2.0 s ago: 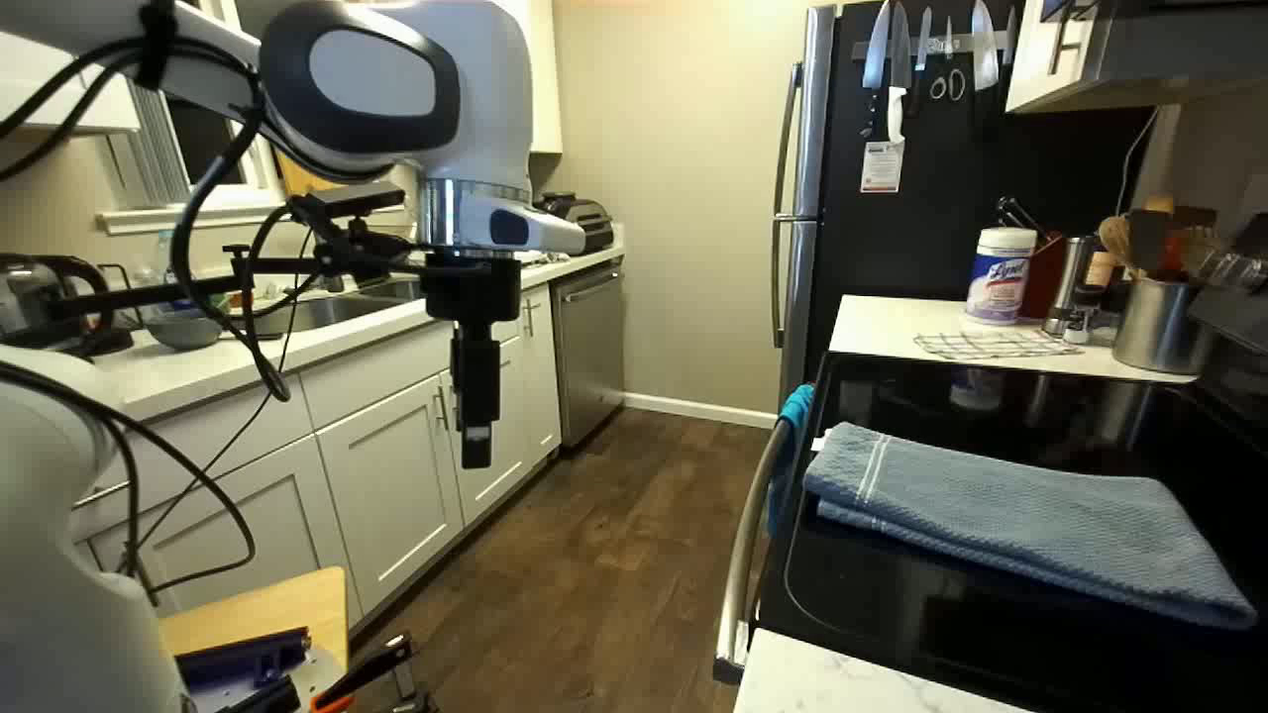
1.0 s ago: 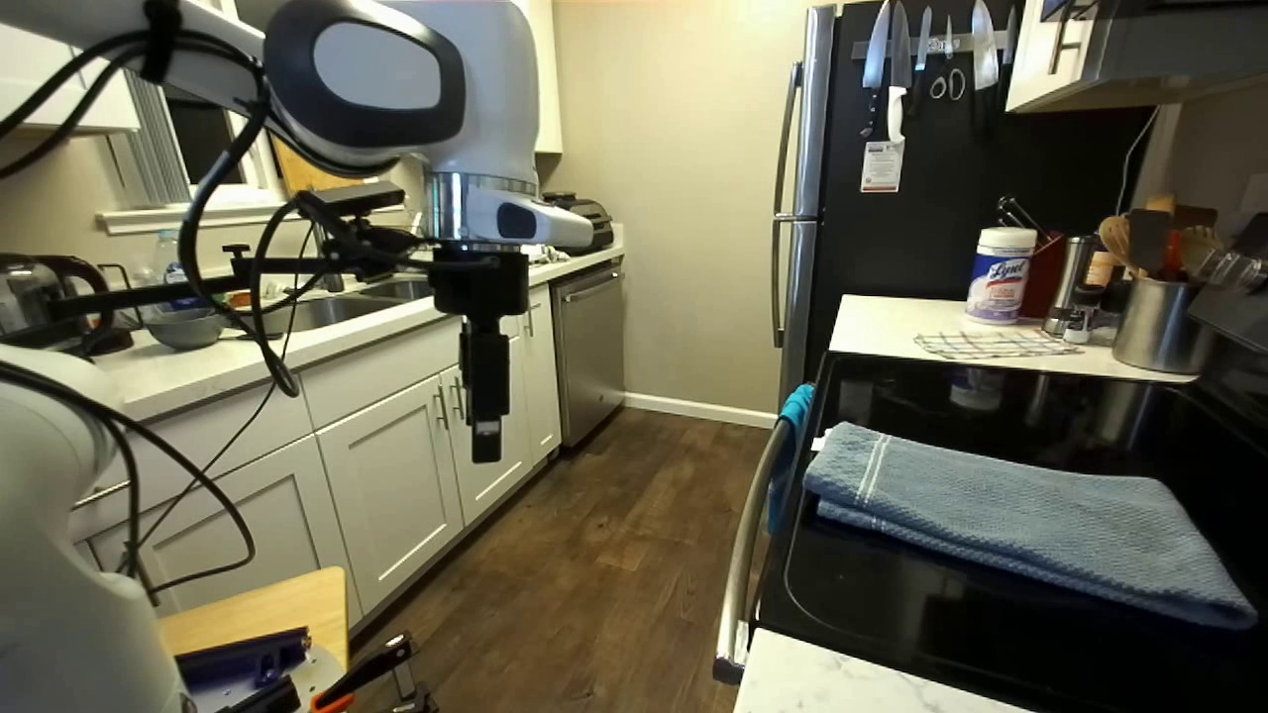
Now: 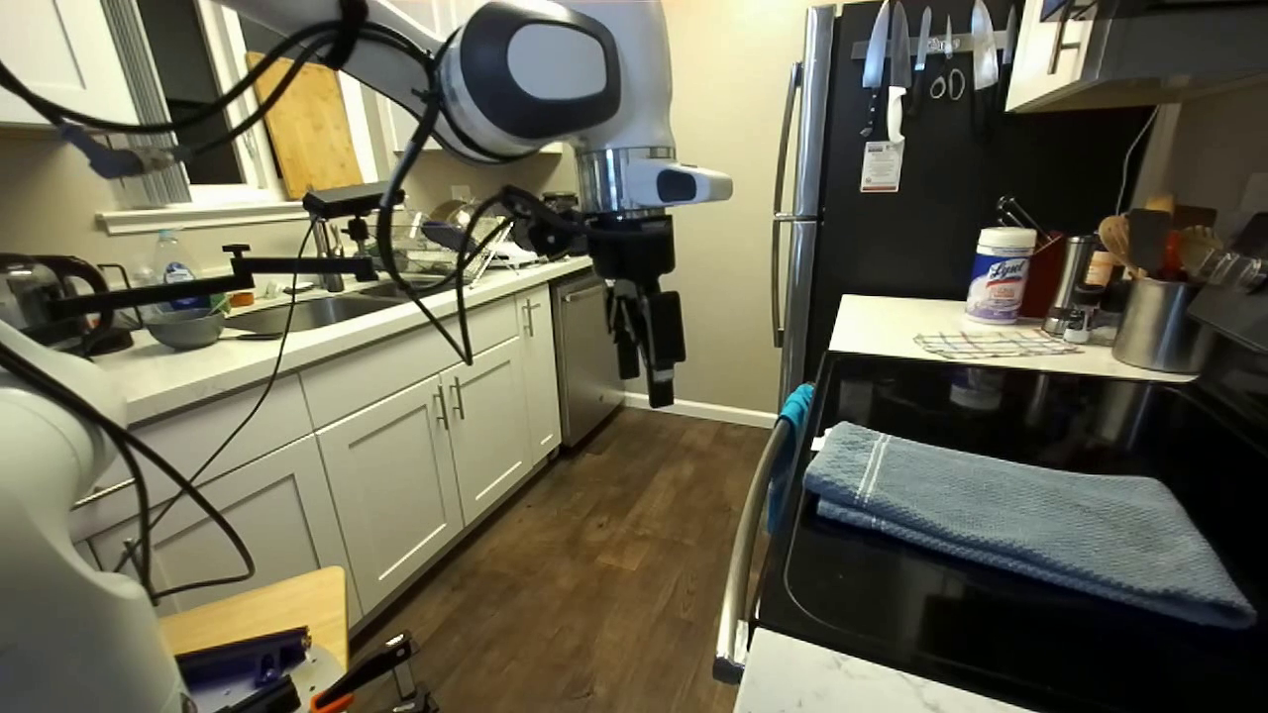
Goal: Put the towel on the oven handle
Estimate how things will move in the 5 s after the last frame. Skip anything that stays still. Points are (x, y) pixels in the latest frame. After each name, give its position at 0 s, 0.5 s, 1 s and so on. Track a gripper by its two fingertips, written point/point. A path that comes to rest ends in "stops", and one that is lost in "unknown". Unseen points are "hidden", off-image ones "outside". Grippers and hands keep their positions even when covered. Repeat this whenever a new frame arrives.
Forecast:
gripper: (661, 405)/(632, 381) (724, 393)/(683, 402) (777, 360)/(731, 407) (785, 334)/(745, 397) (785, 333)/(746, 397) (816, 288)/(781, 358) (838, 312)/(802, 369) (830, 345)/(792, 396) (839, 378)/(800, 427) (855, 391)/(816, 442) (862, 400)/(823, 449)

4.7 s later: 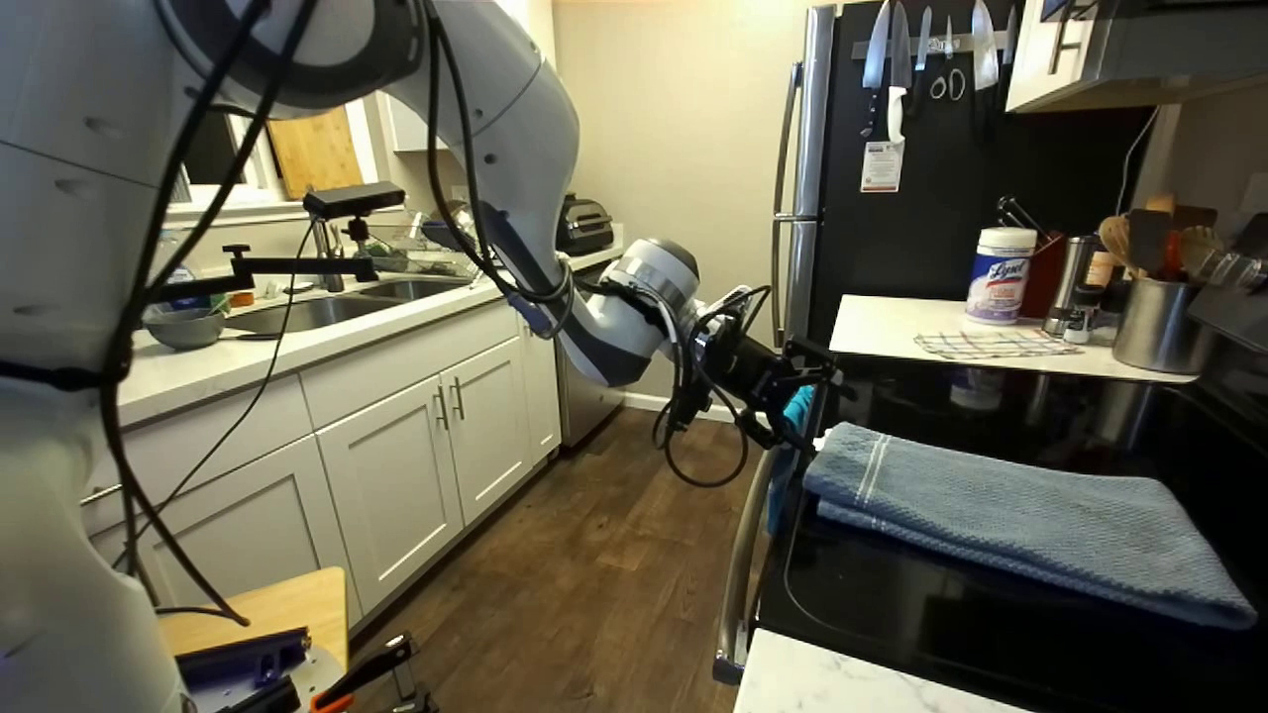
blue-grey towel: (1020, 521) (1020, 521) (1020, 521) (1020, 521) (1020, 521) (1013, 508) (996, 473) (976, 435) (938, 361) (903, 309) (870, 302)
gripper: (856, 398)/(817, 448) (870, 404)/(830, 453) (880, 413)/(843, 458) (885, 429)/(866, 452) (878, 439)/(876, 442) (893, 397)/(891, 400) (909, 305)/(907, 308) (898, 239)/(895, 242) (886, 112)/(884, 117) (878, 26)/(877, 31) (828, 44)/(827, 48)

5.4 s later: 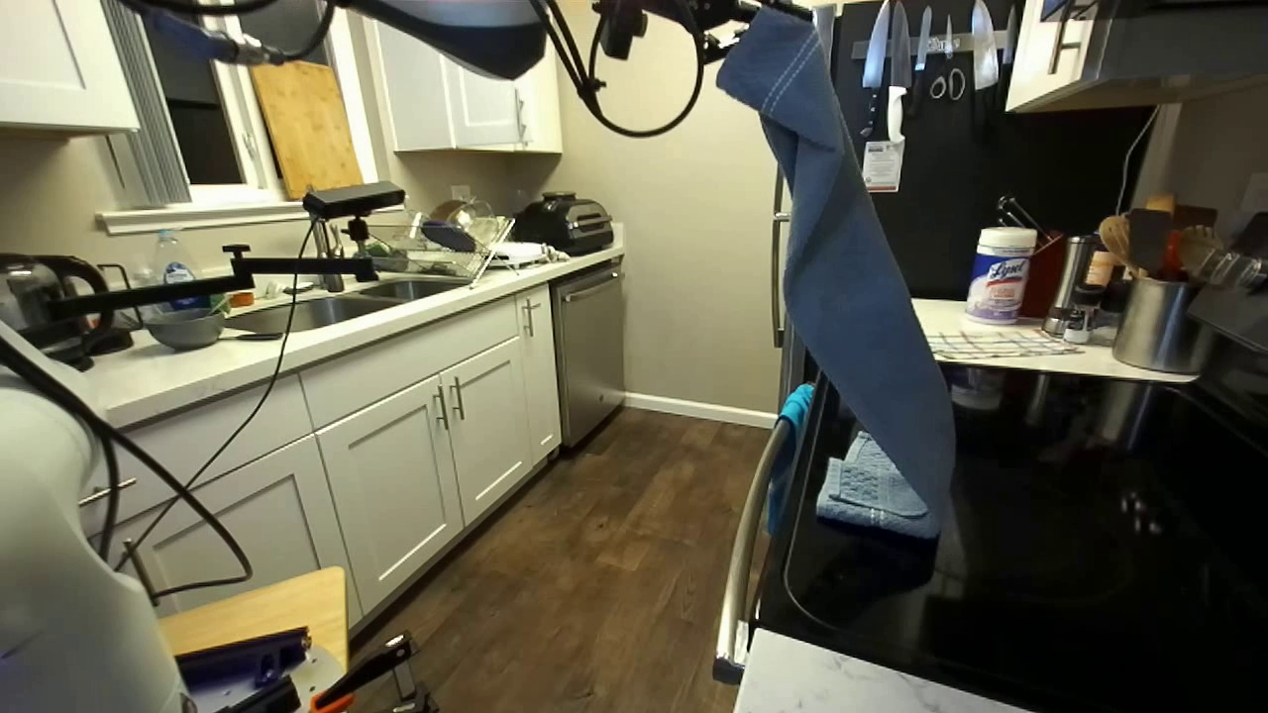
blue-grey towel: (850, 281) (825, 233) (805, 219) (752, 202) (738, 198) (724, 195) (735, 214) (760, 245) (784, 275) (785, 349) (789, 416)
gripper: (811, 16)/(809, 20) outside outside outside outside outside outside outside outside (832, 101)/(830, 105) (835, 213)/(833, 216)

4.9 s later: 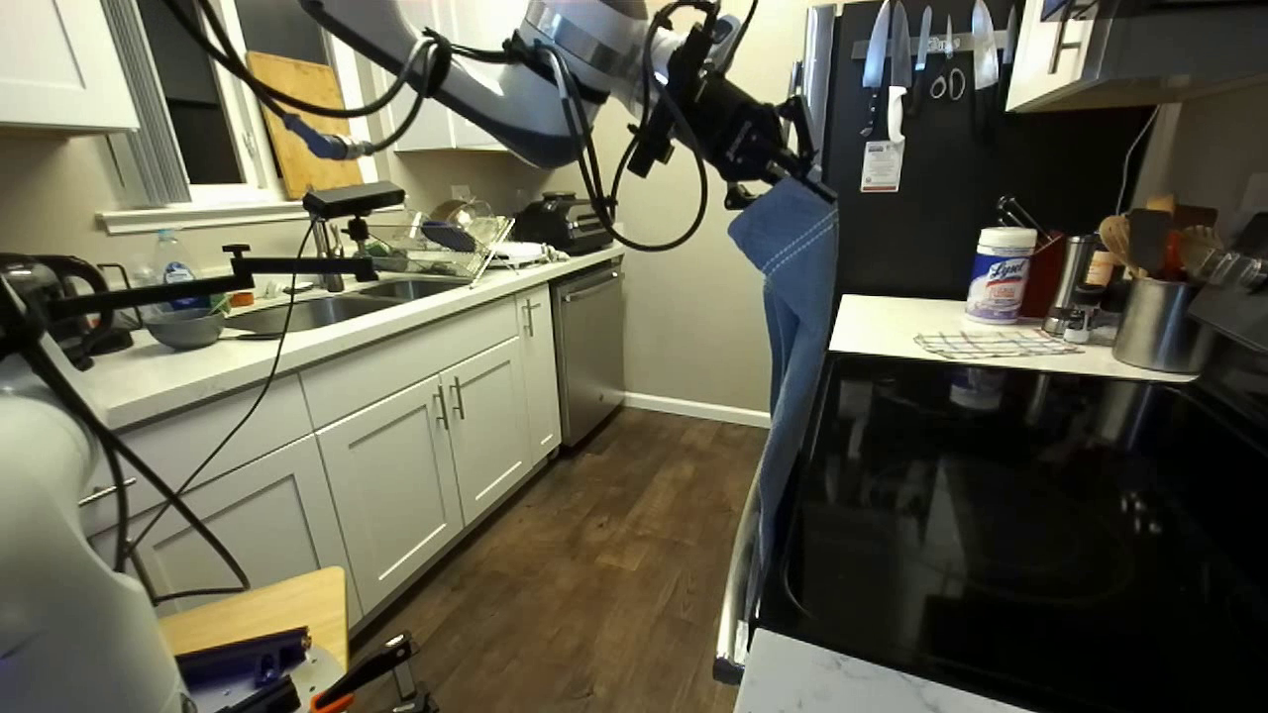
blue-grey towel: (789, 412) (790, 445) (777, 441) (761, 440) (745, 452) (742, 457) (733, 463) (723, 454) (713, 454) (726, 467) (728, 470)
gripper: (835, 201)/(833, 204) (839, 261)/(837, 263) (808, 247)/(806, 249) (752, 261)/(750, 263) (700, 310)/(699, 312) (691, 336)/(690, 338) (675, 372)/(673, 373) (650, 367)/(649, 368) (624, 374)/(623, 376) (652, 391)/(650, 392) (659, 399)/(658, 401)

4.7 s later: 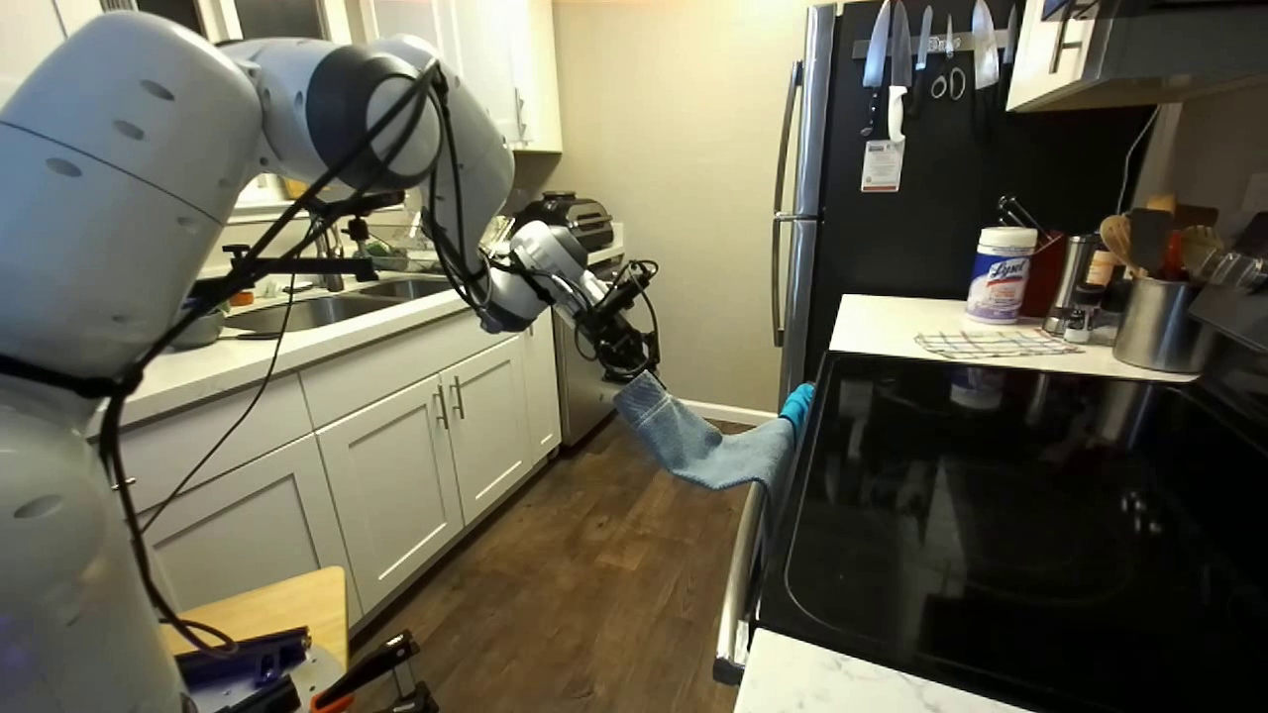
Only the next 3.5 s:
blue-grey towel: (729, 467) (728, 474) (743, 507) (753, 507) stops
gripper: (664, 391)/(662, 393) (651, 409)/(650, 410) (650, 416)/(637, 427) (661, 400)/(632, 425) (683, 374)/(648, 404) (693, 350)/(657, 381) (684, 317)/(647, 352) (678, 305)/(640, 342)

